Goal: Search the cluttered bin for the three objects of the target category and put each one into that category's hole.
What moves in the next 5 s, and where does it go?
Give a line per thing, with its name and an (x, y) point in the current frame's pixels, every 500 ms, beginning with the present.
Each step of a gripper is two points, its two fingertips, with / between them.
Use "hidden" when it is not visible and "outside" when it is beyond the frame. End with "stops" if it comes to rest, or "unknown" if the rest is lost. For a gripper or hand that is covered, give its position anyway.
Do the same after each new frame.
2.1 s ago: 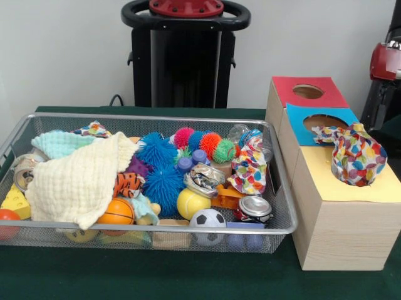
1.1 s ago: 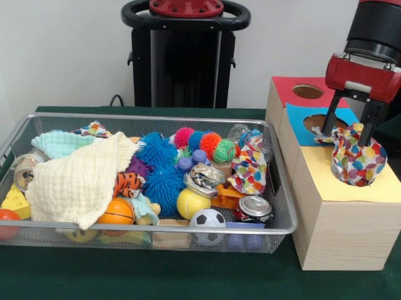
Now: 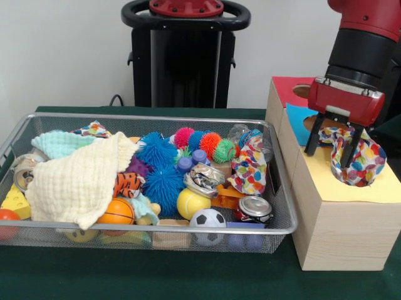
crumpled polka-dot paper: (356, 156) (356, 156) (355, 155) (355, 155) (358, 159) (363, 161) (366, 164) stops
gripper: (333, 162)/(308, 152) (331, 161)/(309, 153) (324, 157)/(324, 157) (325, 157)/(325, 157) (332, 167)/(332, 167) (343, 175)/(343, 175) (348, 183)/(348, 183) stops

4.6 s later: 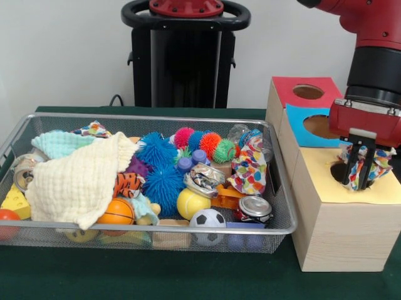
gripper: (347, 184)/(347, 184) (347, 185)/(347, 185) (347, 184)/(347, 184) (347, 184)/(347, 184) (347, 184)/(347, 184) (347, 184)/(347, 184) (347, 184)/(347, 184) (347, 183)/(347, 183) (336, 177)/(336, 177) (334, 179)/(334, 179) (330, 185)/(330, 185)

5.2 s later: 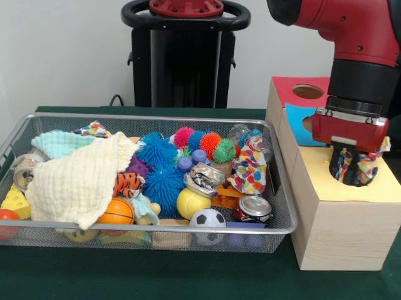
crumpled polka-dot paper: (360, 166) (367, 164) (367, 164) (365, 164) (364, 163) (368, 161) (369, 162) (369, 162) (369, 160) (366, 160) (363, 160)
gripper: (333, 188)/(333, 187) (353, 191)/(329, 186) (353, 191)/(330, 186) (337, 187)/(337, 187) (336, 186)/(336, 186) (341, 181)/(341, 181) (356, 179)/(332, 174) (356, 179)/(332, 174) (344, 175)/(342, 175) (339, 173)/(339, 173) (335, 172)/(335, 172)

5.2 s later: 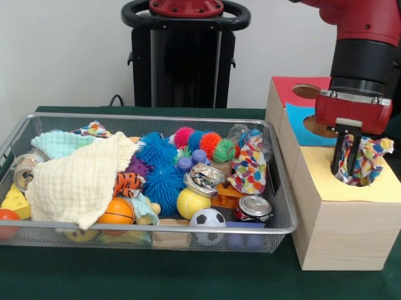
gripper: (335, 172)/(335, 172) (362, 173)/(334, 168) (354, 174)/(325, 169) (355, 173)/(326, 168) (371, 155)/(340, 151) outside/(372, 125) outside/(372, 127) (344, 147)/(314, 140) (339, 144)/(311, 136) (342, 142)/(313, 135) (334, 137)/(307, 128)

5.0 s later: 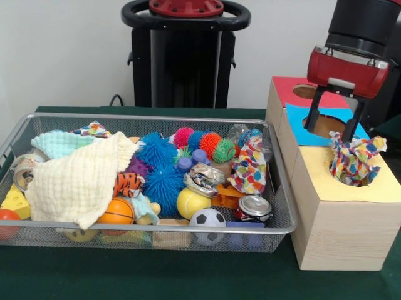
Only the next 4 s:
gripper: (334, 137)/(307, 128) (317, 122)/(317, 122) (323, 117)/(323, 117) (334, 124)/(334, 124) (338, 135)/(338, 135) (341, 138)/(341, 138) (343, 141)/(343, 141) (332, 142)/(332, 142) (329, 144)/(329, 144)

